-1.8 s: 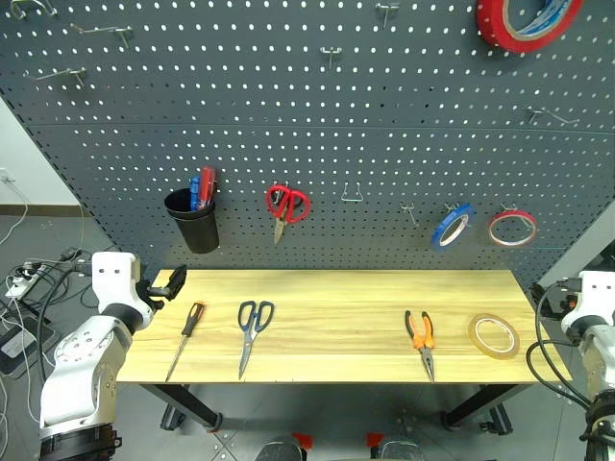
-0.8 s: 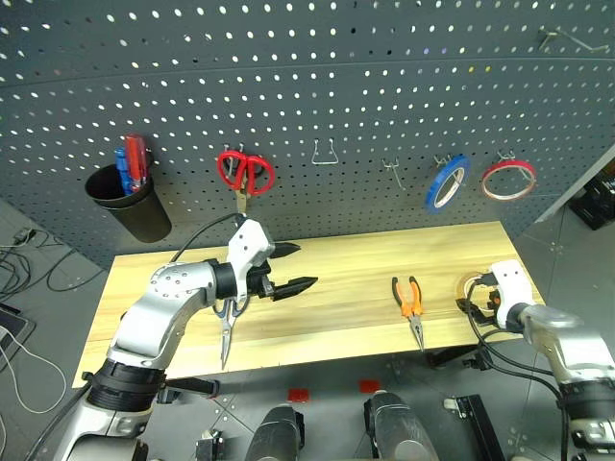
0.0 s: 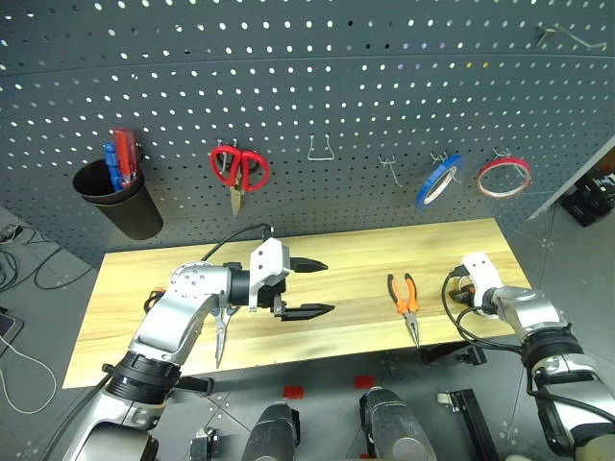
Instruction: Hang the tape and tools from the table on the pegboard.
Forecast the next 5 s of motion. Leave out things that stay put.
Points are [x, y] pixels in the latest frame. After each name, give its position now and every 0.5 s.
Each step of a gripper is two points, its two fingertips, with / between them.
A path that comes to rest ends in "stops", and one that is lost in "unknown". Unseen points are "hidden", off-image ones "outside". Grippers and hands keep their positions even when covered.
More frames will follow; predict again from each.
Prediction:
yellow tape roll: [475, 289] [485, 271] [431, 214] [393, 180] [386, 175] [385, 175] [383, 175] [383, 177] [383, 179] [383, 180] [399, 180]
orange-handled pliers: [406, 304] [406, 304] [406, 303] [407, 303] [407, 303] [406, 302] [402, 297] [391, 275] [379, 253] [350, 198] [299, 73]
left gripper: [335, 307]/[329, 268] [336, 295]/[328, 256] [331, 265]/[314, 230] [329, 242]/[307, 209] [309, 257]/[293, 223] [301, 277]/[289, 243] [305, 282]/[292, 248] [295, 277]/[280, 245] [286, 271]/[267, 242] [255, 242]/[225, 222] [253, 230]/[217, 214]
right gripper: [452, 294]/[470, 291] [459, 287]/[470, 282] [406, 237]/[416, 229] [370, 205]/[380, 196] [371, 248]/[397, 240] [384, 294]/[413, 288] [392, 301]/[409, 297] [380, 281]/[398, 276] [368, 260]/[386, 254] [337, 213]/[361, 203] [289, 97]/[321, 74]

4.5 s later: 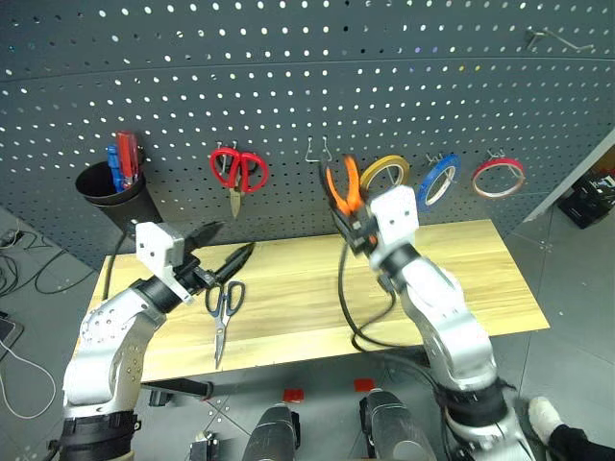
yellow tape roll: [383, 180] [399, 180] [395, 179] [396, 179] [398, 180] stops
orange-handled pliers: [350, 198] [299, 73] [316, 98] [329, 119] [341, 139] [343, 139] stops
blue-handled scissors: [223, 318] [231, 312] [229, 313] [231, 312] [234, 311] [238, 309] [243, 307] [245, 303] [237, 303] [242, 280] [245, 239]
left gripper: [255, 242]/[225, 222] [253, 230]/[217, 214] [275, 216]/[240, 196] [269, 242]/[234, 227] [263, 268]/[228, 257] [258, 291]/[228, 288] [255, 300]/[235, 297] [250, 307]/[239, 305] [237, 316]/[229, 313] [239, 298]/[231, 294] [243, 261]/[234, 258]
right gripper: [337, 213]/[361, 203] [289, 97]/[321, 74] [307, 118]/[335, 99] [309, 185]/[338, 160] [312, 252]/[341, 222] [308, 306]/[327, 268] [306, 337]/[319, 294] [300, 351]/[313, 306] [311, 323]/[326, 279] [316, 296]/[334, 251] [316, 262]/[339, 216]

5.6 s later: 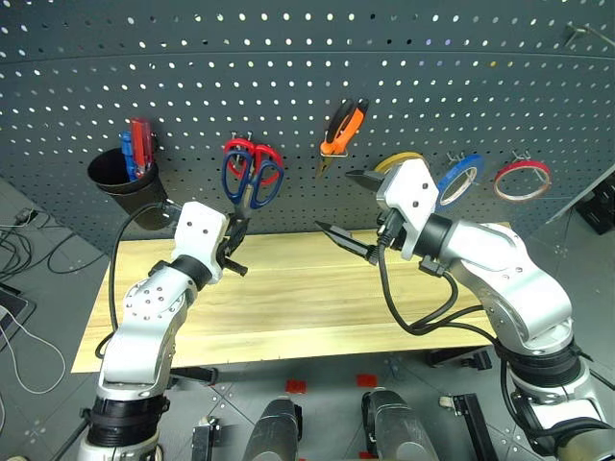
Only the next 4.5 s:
yellow tape roll: [400, 176] [397, 170] [402, 157] [404, 141] [401, 135] [392, 150] [394, 180] [385, 199] [386, 207] hidden
orange-handled pliers: [341, 134] [336, 127] [337, 110] [333, 89] [327, 82] [324, 102] [334, 141] [333, 163] [332, 171] [329, 173]
blue-handled scissors: [249, 190] [247, 174] [240, 161] [225, 148] [218, 145] [222, 157] [248, 182] [255, 199] [256, 205] [255, 208]
orange and black screwdriver: hidden [151, 317] [148, 309] [139, 304] [136, 303] [147, 316] [155, 214] [99, 103] [104, 113] [138, 182]
left gripper: [247, 217]/[237, 213] [242, 258]/[207, 253] [184, 290]/[147, 286] [161, 287]/[128, 287] [153, 282]/[132, 282] [162, 294]/[145, 293] [169, 198]/[150, 192] [109, 76]/[86, 74] [111, 86]/[90, 85] [115, 122]/[63, 122]
right gripper: [315, 221]/[345, 174] [303, 245]/[332, 202] [266, 284]/[296, 245] [239, 290]/[272, 252] [238, 285]/[271, 247] [250, 264]/[278, 219] [285, 257]/[304, 205] [292, 250]/[308, 195] [278, 253]/[293, 195] [276, 255]/[290, 197]

